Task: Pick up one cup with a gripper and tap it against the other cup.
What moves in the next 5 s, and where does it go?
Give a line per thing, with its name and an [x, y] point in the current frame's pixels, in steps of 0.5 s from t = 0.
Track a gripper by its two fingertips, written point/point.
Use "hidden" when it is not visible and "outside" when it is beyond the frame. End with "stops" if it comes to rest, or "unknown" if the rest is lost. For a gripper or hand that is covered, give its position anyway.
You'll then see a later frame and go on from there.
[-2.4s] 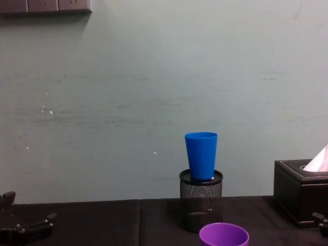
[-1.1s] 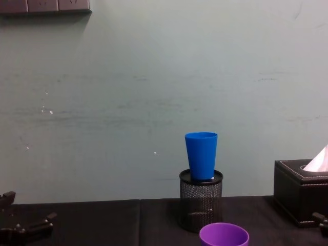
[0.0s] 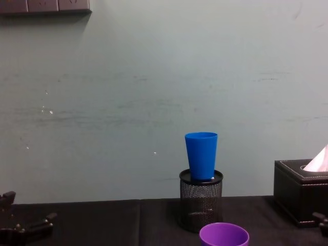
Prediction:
purple plastic cup: [223, 245] [223, 245] [223, 245] [223, 245] [223, 245] [223, 245] [223, 245] [223, 245] [223, 245] [224, 245] [224, 234]
robot's right gripper: [316, 218]/outside [307, 194]/outside [280, 243]/[303, 216] outside/[268, 235] outside/[245, 235] outside/[225, 230] outside/[224, 230] outside/[222, 232] outside/[222, 233] outside/[222, 233] [208, 236]/[223, 218]

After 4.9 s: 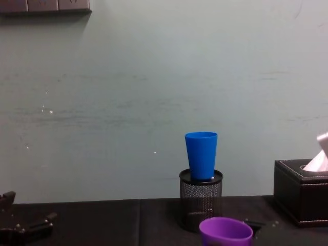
purple plastic cup: [224, 245] [222, 200] [218, 170] [214, 161] [209, 159] [205, 158] [204, 153] [202, 148] stops
robot's right gripper: outside/[223, 228] [205, 190]/[219, 175] [202, 159]/[215, 146] [200, 149]/[213, 138] [193, 151]/[207, 143] [190, 148]/[204, 140] [190, 144]/[205, 136] [189, 137]/[204, 130] stops

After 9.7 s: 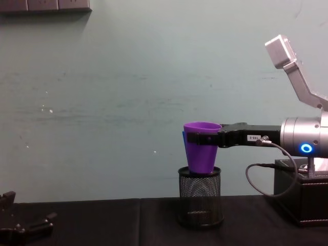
purple plastic cup: [202, 147] [202, 148] [203, 152] [204, 156] [206, 164] [208, 175] [212, 198] [215, 242] [216, 244] stops
robot's right gripper: [189, 136]/[204, 130] [189, 136]/[204, 130] [189, 141]/[203, 133] [189, 146]/[203, 136] [190, 155]/[203, 142] [192, 168]/[205, 152] [197, 193]/[208, 173] [199, 242]/[211, 218] outside/[214, 225] outside/[214, 228] outside/[217, 225]

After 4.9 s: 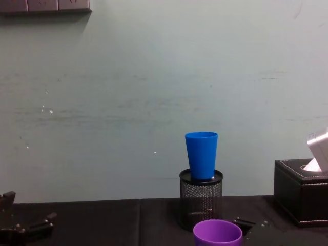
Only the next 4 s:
robot's right gripper: outside/[216, 226] outside/[217, 224] [197, 241]/[216, 213] [207, 197]/[231, 178] [232, 190]/[263, 178] [237, 196]/[268, 184] stops

